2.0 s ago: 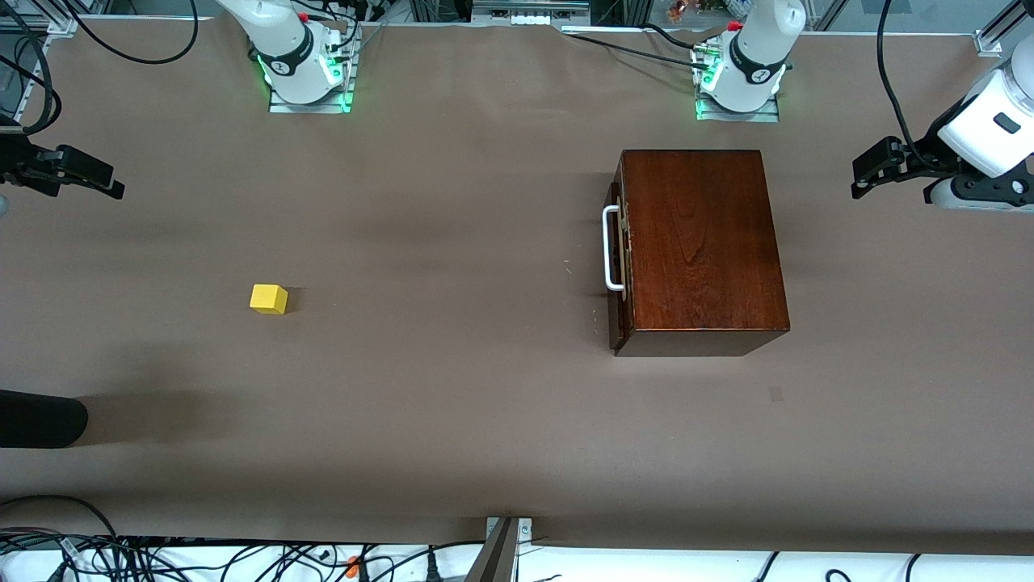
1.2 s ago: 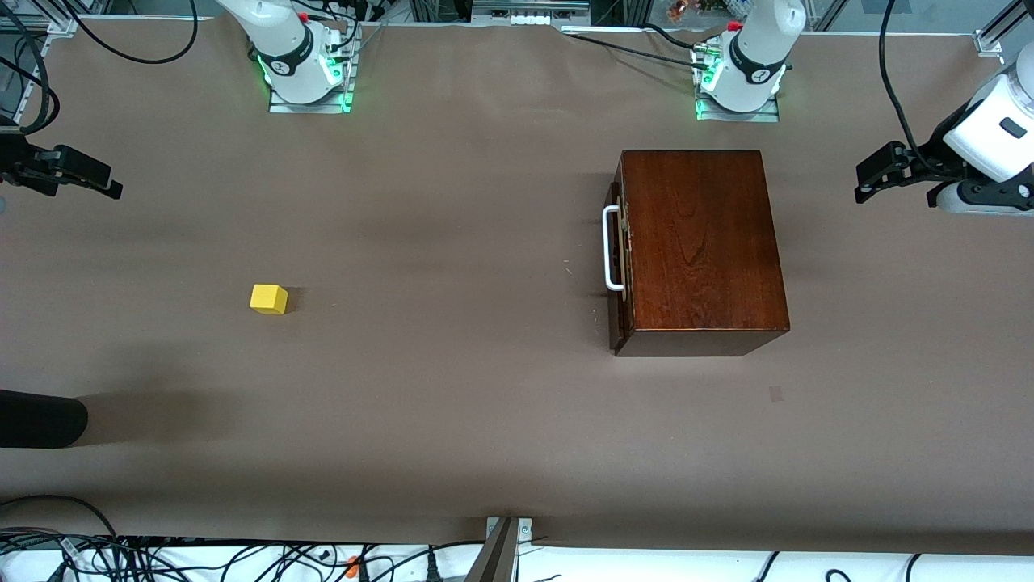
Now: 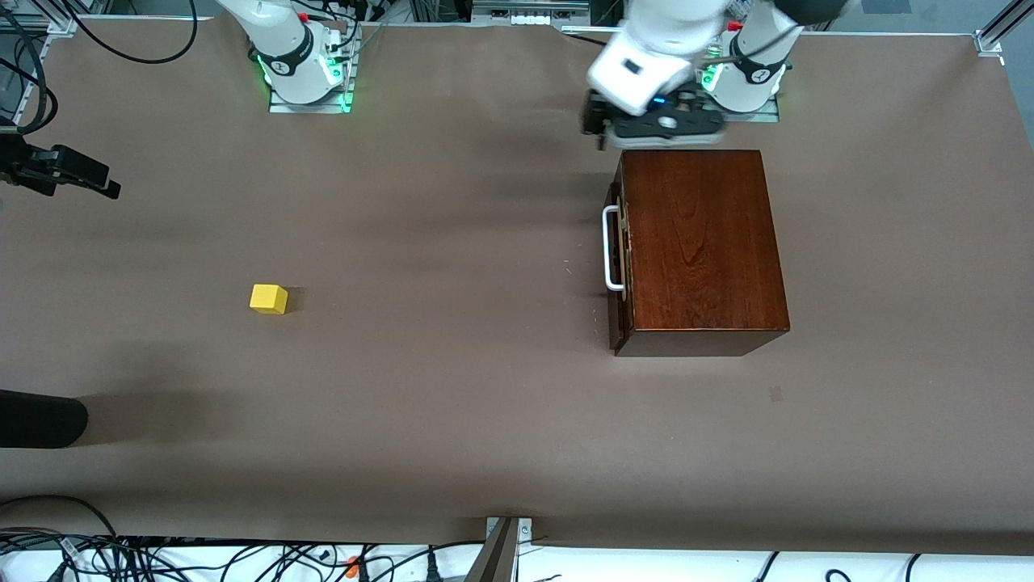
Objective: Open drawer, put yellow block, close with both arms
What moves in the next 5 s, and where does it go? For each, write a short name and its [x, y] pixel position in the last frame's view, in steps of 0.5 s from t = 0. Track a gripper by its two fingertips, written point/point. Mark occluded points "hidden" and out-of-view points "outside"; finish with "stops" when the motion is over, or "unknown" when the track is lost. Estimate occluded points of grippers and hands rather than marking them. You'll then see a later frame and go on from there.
wooden drawer with white handle: [683, 252] [683, 252] [683, 252] [683, 252] [683, 252] [682, 252] [667, 252] [648, 252] [634, 252] [623, 252] [613, 252]
robot's left gripper: [602, 145]/[663, 142] [543, 168]/[597, 163] [553, 213]/[603, 209] [568, 235]/[614, 232] [564, 240]/[608, 238] [562, 242]/[607, 240] [537, 242]/[581, 240] [520, 241]/[564, 240] [506, 241]/[550, 239] [488, 243]/[533, 241] [483, 244]/[528, 243]

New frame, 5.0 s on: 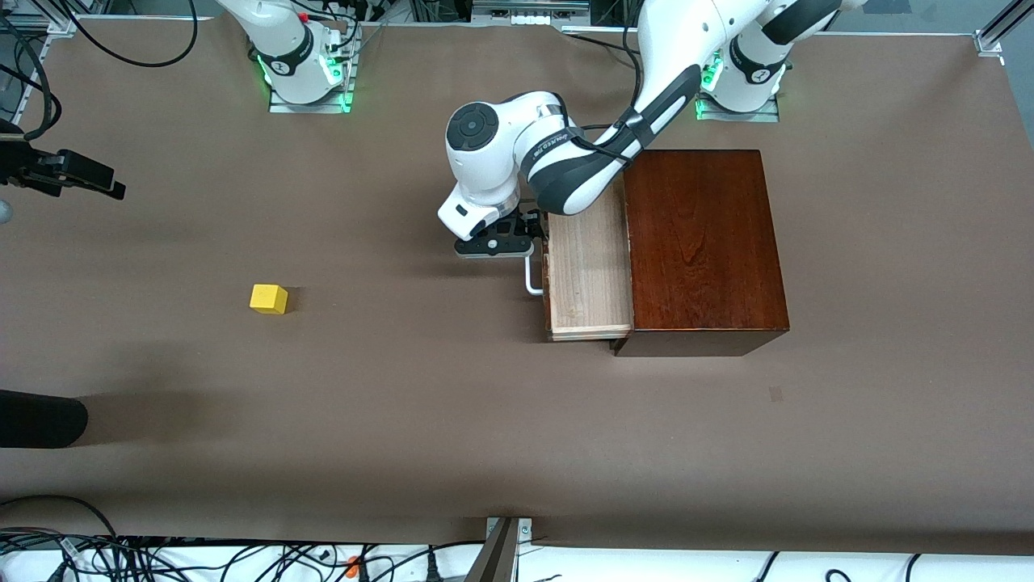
yellow block: [268, 299] [268, 299] [268, 299] [268, 299] [268, 299] [268, 299] [288, 291] [315, 281] [415, 247] [515, 214] [576, 199]
robot's left gripper: [483, 244]/[528, 243] [483, 245]/[527, 243] [467, 244]/[514, 244] [503, 237]/[555, 236] [622, 247]/[679, 242] [682, 264]/[740, 260] [789, 250]/[848, 253] [843, 220]/[908, 223] [847, 211]/[914, 214] [849, 200]/[917, 207] [852, 201]/[920, 207]
robot's right gripper: [63, 190]/[121, 193] [108, 218]/[164, 218] [181, 296]/[230, 295] [224, 306]/[267, 306] [237, 299]/[278, 300] [253, 300]/[280, 300] [249, 299]/[274, 299] [302, 281]/[330, 280] [426, 239]/[455, 242] [540, 193]/[568, 197] [560, 198]/[588, 199]

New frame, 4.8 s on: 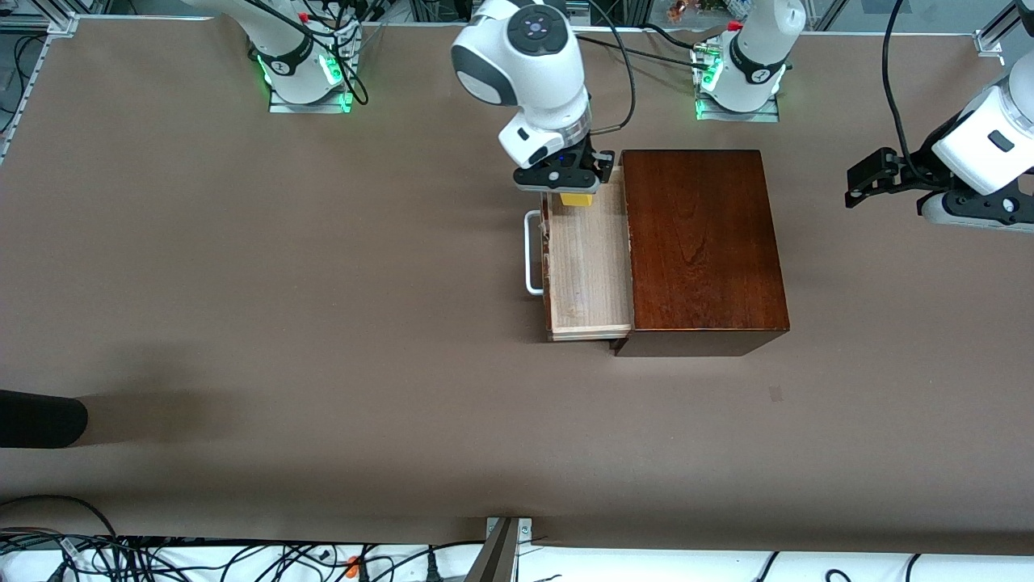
yellow block: [577, 192] [574, 210] [575, 221] stops
robot's left gripper: [850, 200]/[917, 207] [858, 202]/[925, 208] [858, 210]/[925, 216] [859, 214]/[925, 220] [859, 215]/[926, 220] [845, 211]/[912, 220] [721, 182]/[783, 207] [571, 154]/[603, 202] [508, 162]/[505, 208] [519, 206]/[512, 250] [525, 216]/[518, 258]
robot's right gripper: [563, 190]/[591, 191] [560, 208]/[588, 208] [562, 221]/[589, 219] [558, 222]/[602, 219] [533, 192]/[587, 193] [397, 208]/[455, 216] [186, 241]/[249, 241] [81, 238]/[141, 237] [78, 222]/[138, 218] [93, 211]/[152, 206] [91, 193]/[152, 187]

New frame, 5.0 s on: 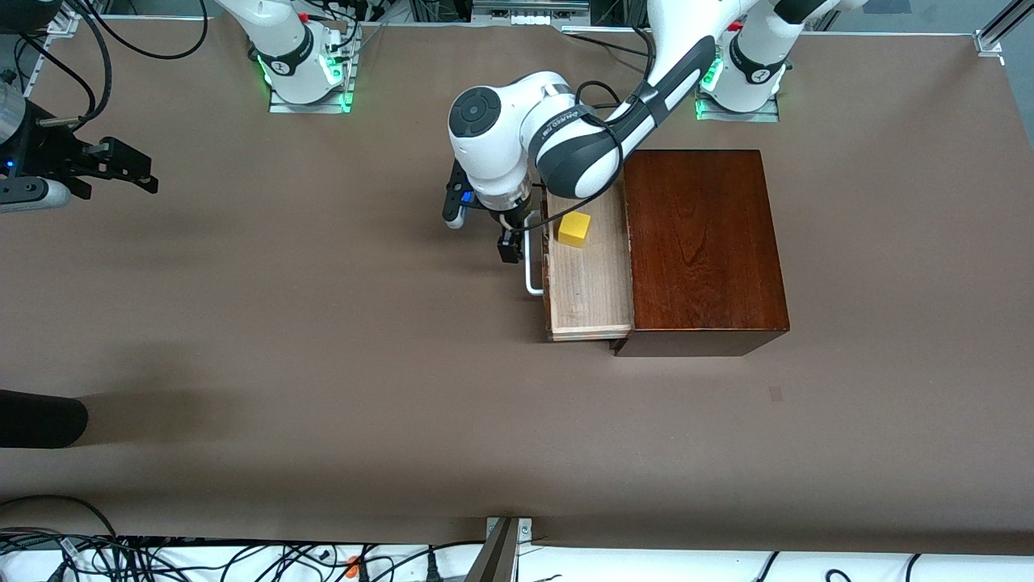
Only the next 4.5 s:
yellow block: [574, 228] [587, 228] [601, 228] [623, 228] hidden hidden hidden hidden hidden hidden
wooden drawer with white handle: [612, 252] [627, 252] [641, 252] [664, 252] [680, 252] stops
robot's left gripper: [527, 216]/[519, 258] [543, 216]/[538, 259] [563, 219]/[561, 263] [592, 229]/[594, 274] [610, 229]/[613, 274] [619, 228]/[623, 274] [580, 224]/[611, 263] [639, 217]/[693, 248] [756, 234]/[825, 245] [842, 214]/[913, 218]

